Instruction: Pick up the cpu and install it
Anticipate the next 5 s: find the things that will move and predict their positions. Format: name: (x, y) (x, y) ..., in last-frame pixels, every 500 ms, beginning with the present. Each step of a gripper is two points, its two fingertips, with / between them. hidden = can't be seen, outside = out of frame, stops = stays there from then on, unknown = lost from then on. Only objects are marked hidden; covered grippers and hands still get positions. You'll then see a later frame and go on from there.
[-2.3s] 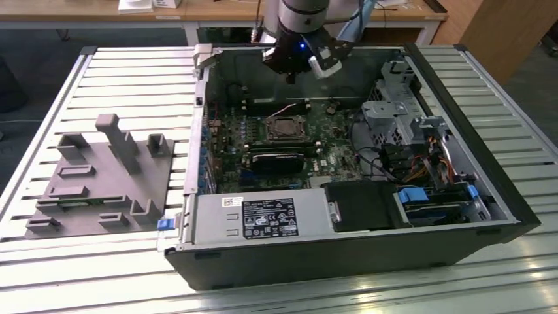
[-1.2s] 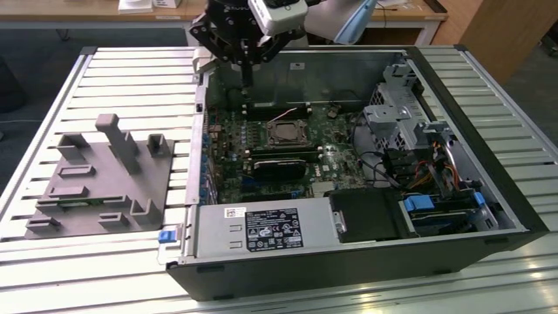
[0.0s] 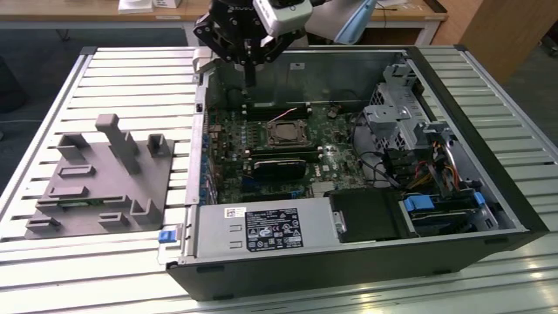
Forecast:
gripper: (252, 92)/(251, 92) (253, 92)/(252, 92) (254, 92)/(253, 92) (255, 92)/(254, 92) (258, 90)/(258, 90) (263, 90)/(262, 90) (266, 91)/(266, 91) (267, 94)/(267, 94) stops

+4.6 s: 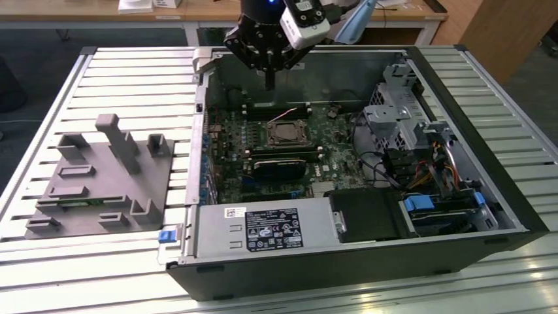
gripper: (270, 95)/(269, 95) (269, 99)/(269, 99) (271, 101)/(271, 101) (272, 100)/(272, 100) (272, 102)/(272, 102) (273, 102)/(273, 102) (274, 104)/(273, 104) (274, 105)/(273, 105) stops

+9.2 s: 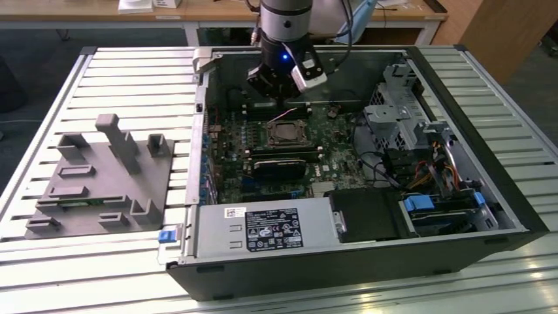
gripper: (279, 114)/(279, 114) (281, 115)/(280, 115) (282, 116)/(282, 116) (283, 115)/(282, 115) (284, 115)/(283, 115) (284, 115)/(284, 115) (285, 114)/(285, 114) (287, 115)/(287, 115) (289, 115)/(289, 115) stops

